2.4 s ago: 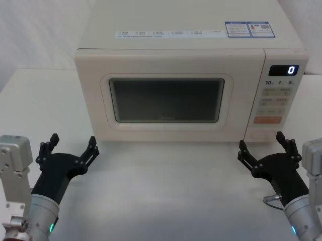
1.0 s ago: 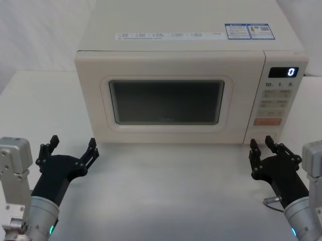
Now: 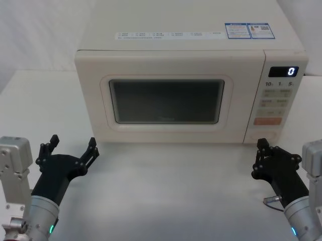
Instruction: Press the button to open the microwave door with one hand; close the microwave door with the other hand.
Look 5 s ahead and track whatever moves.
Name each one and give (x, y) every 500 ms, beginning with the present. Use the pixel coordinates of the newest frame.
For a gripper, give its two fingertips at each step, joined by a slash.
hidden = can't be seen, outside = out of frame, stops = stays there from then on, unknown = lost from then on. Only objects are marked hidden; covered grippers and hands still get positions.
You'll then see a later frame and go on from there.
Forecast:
right gripper: (260, 141)/(264, 140) (261, 137)/(265, 136) (269, 132)/(273, 131) (277, 129)/(280, 128) (270, 134)/(274, 133) (263, 139)/(267, 138) (261, 138)/(264, 137) (260, 136)/(264, 135) (260, 134)/(264, 134) stops

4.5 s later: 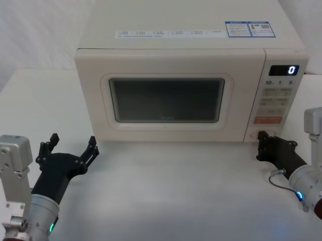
white microwave door: (168, 97) (168, 97) (167, 98) (160, 121) (125, 146) (103, 151) stops
right gripper: (260, 133)/(264, 132) (259, 132)/(263, 132) (258, 132)/(261, 132) (256, 133)/(259, 132) (259, 134)/(262, 133) (262, 134)/(265, 133) (263, 135)/(266, 134) (268, 125)/(272, 124) (285, 106)/(289, 105) (308, 96)/(310, 95) (321, 99)/(321, 98)

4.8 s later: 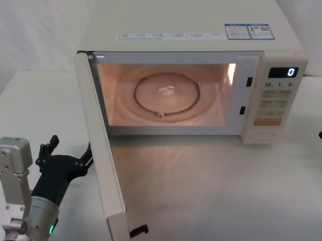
white microwave door: (102, 150) (102, 150) (102, 150) (102, 150) (102, 150) (102, 150) (102, 150) (102, 150) (102, 150) (103, 150) (126, 148)
left gripper: (56, 137)/(93, 140) (56, 137)/(93, 140) (56, 137)/(93, 140) (56, 137)/(93, 139) (58, 136)/(90, 139) (64, 136)/(83, 137) (69, 136)/(78, 137) (68, 136)/(72, 137) (59, 127)/(63, 127) (73, 118)/(77, 120) (100, 116)/(104, 119)
right gripper: (321, 98)/(321, 97) (319, 100)/(321, 98) (314, 103)/(321, 98) (308, 103)/(321, 97) stops

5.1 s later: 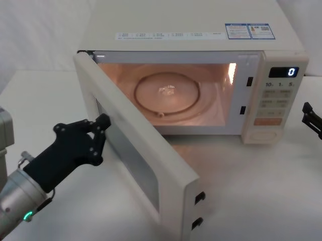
white microwave door: (131, 147) (150, 137) (160, 125) (165, 116) (167, 109) (168, 107) (169, 105) (169, 102) (169, 100) (168, 97) (167, 97)
left gripper: (104, 115)/(108, 118) (144, 113)/(148, 116) (177, 107)/(181, 110) (192, 96)/(196, 99) (194, 83)/(198, 86) (190, 78)/(194, 81) (191, 73)/(195, 76) (208, 70)/(212, 73) (216, 69)/(220, 71) (216, 64)/(220, 67) (221, 66)/(225, 69)

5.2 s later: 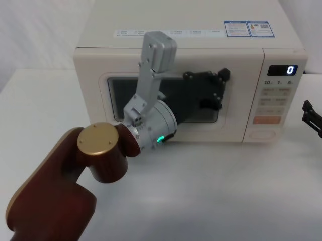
left gripper: (225, 70)/(229, 72) (232, 92)/(236, 94) (197, 108)/(201, 110) (150, 119)/(155, 121) (105, 129)/(110, 131) (60, 140)/(65, 141) (60, 142)/(64, 143) (59, 144)/(64, 145) (59, 147)/(63, 147) (52, 144)/(71, 146) (45, 142)/(78, 146)

